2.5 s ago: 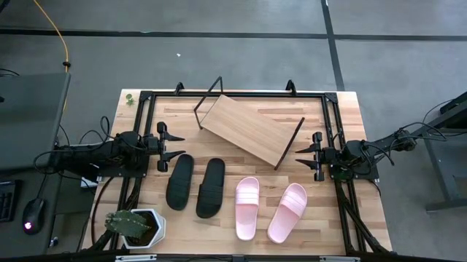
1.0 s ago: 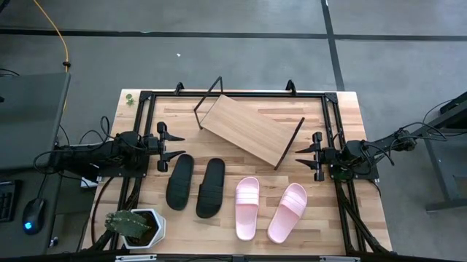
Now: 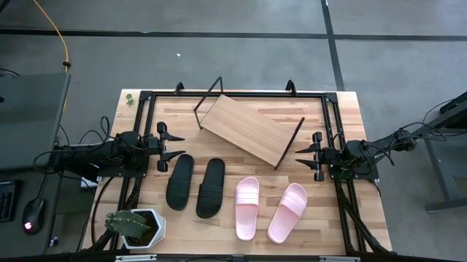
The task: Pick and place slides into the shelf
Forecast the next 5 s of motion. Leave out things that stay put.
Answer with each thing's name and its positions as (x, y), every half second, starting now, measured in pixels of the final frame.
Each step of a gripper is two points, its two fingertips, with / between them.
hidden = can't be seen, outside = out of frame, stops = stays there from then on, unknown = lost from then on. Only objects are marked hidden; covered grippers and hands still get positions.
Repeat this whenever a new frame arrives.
robot's left gripper: (185, 140)/(185, 151) (185, 140)/(185, 151) (185, 140)/(185, 151) (185, 140)/(185, 151) (185, 140)/(185, 151) (185, 140)/(185, 150) (184, 139)/(184, 148) (184, 138)/(184, 148) (184, 138)/(184, 148) (181, 134)/(180, 143) (180, 134)/(178, 143)
robot's right gripper: (295, 159)/(295, 153) (295, 159)/(295, 153) (295, 159)/(295, 153) (295, 159)/(295, 153) (295, 159)/(295, 153) (295, 159)/(295, 152) (295, 159)/(295, 152) (295, 159)/(295, 152) (295, 159)/(295, 152) (303, 152)/(303, 145) (319, 156)/(316, 149)

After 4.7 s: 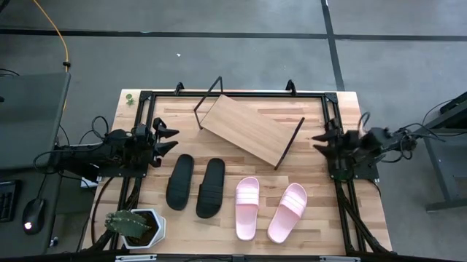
robot's left gripper: (179, 132)/(178, 141) (180, 134)/(178, 143) (179, 133)/(178, 141) (179, 132)/(178, 140) (179, 132)/(178, 140) (179, 130)/(178, 139) (182, 137)/(180, 146) (182, 140)/(180, 148) stops
robot's right gripper: (314, 145)/(313, 138) (313, 157)/(310, 150) (314, 171)/(310, 163) (302, 182)/(297, 175) (288, 181)/(287, 173) (287, 175)/(288, 167) (277, 191)/(278, 183) (265, 207)/(268, 200) (267, 218)/(270, 211) (272, 226)/(275, 220) (272, 234)/(274, 227)

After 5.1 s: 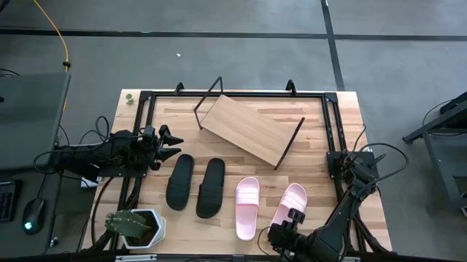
robot's right gripper: (271, 236)/(274, 229) (281, 236)/(284, 230) (279, 235)/(282, 228) (275, 233)/(278, 221) (289, 224)/(293, 213) (287, 221)/(291, 211) (282, 218)/(287, 208) (290, 209)/(295, 200) (292, 206)/(295, 201) stops

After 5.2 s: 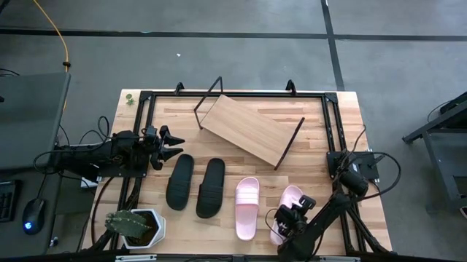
pink slide sandal: (287, 215) (286, 215) (281, 210) (273, 207) (262, 189) (255, 171) (256, 156) (257, 142) (267, 141) (271, 141) (274, 140)
robot's right gripper: (293, 204)/(293, 204) (291, 203)/(291, 203) (287, 196)/(287, 195) (277, 189)/(277, 189) (261, 174)/(261, 174) (256, 152)/(256, 152) (255, 135)/(256, 135) (263, 127)/(263, 127) (274, 128)/(274, 128) stops

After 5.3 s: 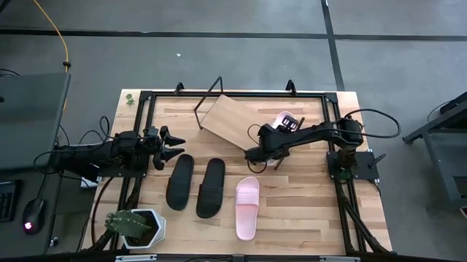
pink slide sandal: (277, 139) (283, 142) (282, 145) stops
robot's right gripper: (283, 127)/(283, 127) (289, 131)/(289, 131) (287, 134)/(287, 134) (288, 134)/(288, 134) (288, 135)/(290, 133) (287, 139)/(292, 133) (283, 142)/(288, 135) (269, 149)/(274, 142) (247, 172)/(252, 164) (235, 200)/(239, 190) (233, 222)/(234, 210)

